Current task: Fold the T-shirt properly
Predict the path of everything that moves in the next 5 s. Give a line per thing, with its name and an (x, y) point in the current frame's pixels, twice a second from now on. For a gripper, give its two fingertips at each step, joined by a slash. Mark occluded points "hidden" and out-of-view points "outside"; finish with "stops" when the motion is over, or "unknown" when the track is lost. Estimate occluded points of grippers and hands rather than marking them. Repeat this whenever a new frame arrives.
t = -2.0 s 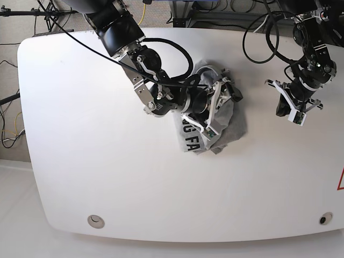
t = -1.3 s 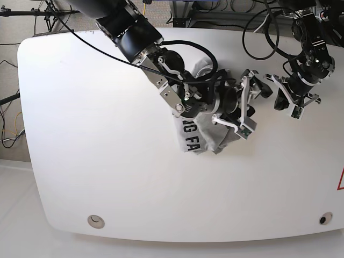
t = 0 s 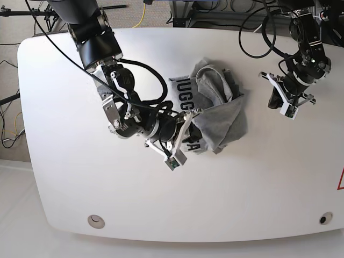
robot's right gripper: (199, 139)/(197, 140) (199, 122)/(199, 123) (183, 121)/(183, 121) (192, 116)/(192, 116) (209, 120)/(209, 120) (229, 123)/(228, 124) (234, 132)/(234, 132) (228, 128)/(227, 129) (200, 112)/(200, 112) (198, 106)/(198, 107) (203, 99)/(203, 99)

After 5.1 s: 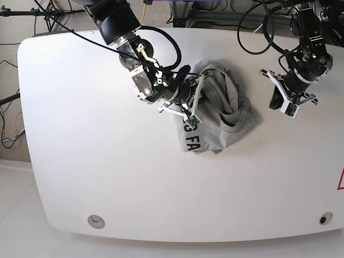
grey printed T-shirt: (212, 108) (214, 108) (214, 108) (214, 108) (214, 108) (214, 108) (214, 108) (215, 108) (215, 112) (212, 121) (202, 122)
robot's left gripper: (272, 108)/(272, 108) (273, 108)/(272, 108) (273, 108)/(272, 108) (269, 109)/(268, 109) (236, 112)/(236, 112) (221, 103)/(221, 103) (212, 90)/(212, 89) (212, 97)/(212, 97) (214, 104)/(214, 104) (219, 120)/(219, 120) (219, 129)/(219, 129)
robot's right gripper: (203, 99)/(203, 100) (229, 86)/(229, 87) (248, 95)/(247, 95) (227, 113)/(227, 113) (214, 145)/(213, 145) (213, 157)/(213, 157) (210, 160)/(209, 160) (195, 147)/(195, 147) (187, 142)/(187, 142) (182, 139)/(181, 139) (166, 138)/(166, 138)

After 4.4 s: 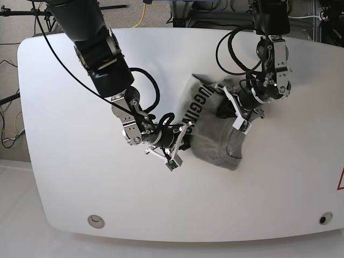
grey printed T-shirt: (214, 120) (204, 122) (194, 123) (193, 118) (196, 114) (198, 112) stops
robot's left gripper: (219, 117)/(219, 117) (219, 128)/(219, 127) (219, 131)/(219, 131) (219, 134)/(219, 133) (220, 139)/(220, 139) (216, 140)/(216, 140) (221, 134)/(221, 134) (238, 130)/(238, 130) (247, 131)/(247, 131) (268, 113)/(268, 113) (303, 85)/(303, 85)
robot's right gripper: (182, 140)/(182, 140) (171, 139)/(171, 139) (151, 128)/(151, 128) (149, 110)/(149, 110) (161, 97)/(161, 97) (169, 94)/(169, 94) (164, 98)/(164, 98) (149, 104)/(148, 104) (138, 122)/(138, 122) (92, 121)/(92, 121) (42, 93)/(42, 93)

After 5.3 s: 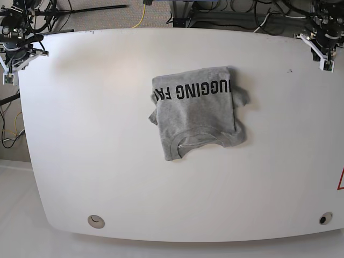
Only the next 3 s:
robot's left gripper: (316, 62)/(316, 61) (329, 31)/(328, 31) (312, 1)/(312, 1) outside outside outside (236, 3)/(236, 3)
robot's right gripper: (23, 69)/(22, 69) (4, 36)/(4, 36) (18, 1)/(18, 1) outside outside outside outside

